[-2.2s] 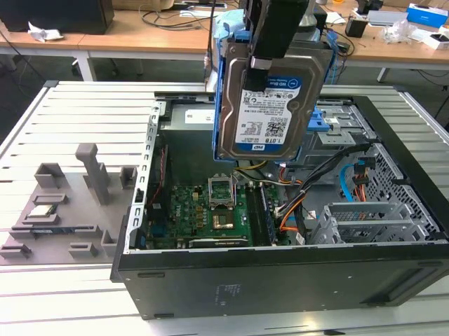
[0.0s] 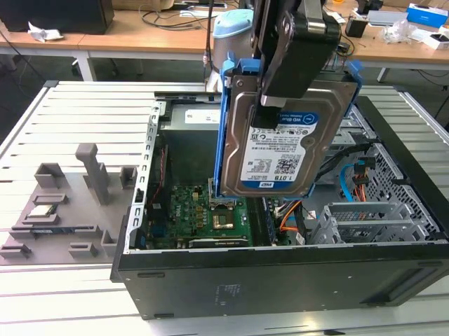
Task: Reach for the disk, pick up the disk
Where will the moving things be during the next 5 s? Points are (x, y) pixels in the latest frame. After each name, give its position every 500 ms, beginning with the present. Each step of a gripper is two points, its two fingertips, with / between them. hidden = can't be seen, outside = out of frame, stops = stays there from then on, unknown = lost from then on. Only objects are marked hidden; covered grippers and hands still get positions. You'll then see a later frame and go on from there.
hard disk in blue caddy: (281, 133) (293, 134) (306, 135) (323, 136) (349, 136) (373, 136) (396, 136) (408, 138) (420, 140) (432, 143) (445, 145)
black robot gripper: (265, 127)/(262, 113) (278, 128)/(275, 114) (291, 130)/(288, 116) (310, 130)/(306, 116) (339, 130)/(333, 116) (366, 130)/(359, 116) (391, 131)/(384, 117) (405, 133)/(397, 119) (419, 136)/(411, 122) (433, 138)/(425, 124) (447, 141)/(438, 127)

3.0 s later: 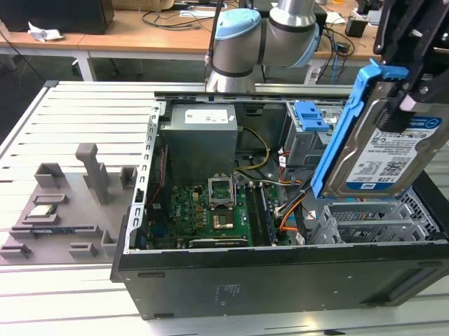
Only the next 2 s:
hard disk in blue caddy: (396, 136) (408, 138) (420, 140) (432, 143) (445, 145)
black robot gripper: (391, 131)/(384, 117) (405, 133)/(397, 119) (419, 136)/(411, 122) (433, 138)/(425, 124) (447, 141)/(438, 127)

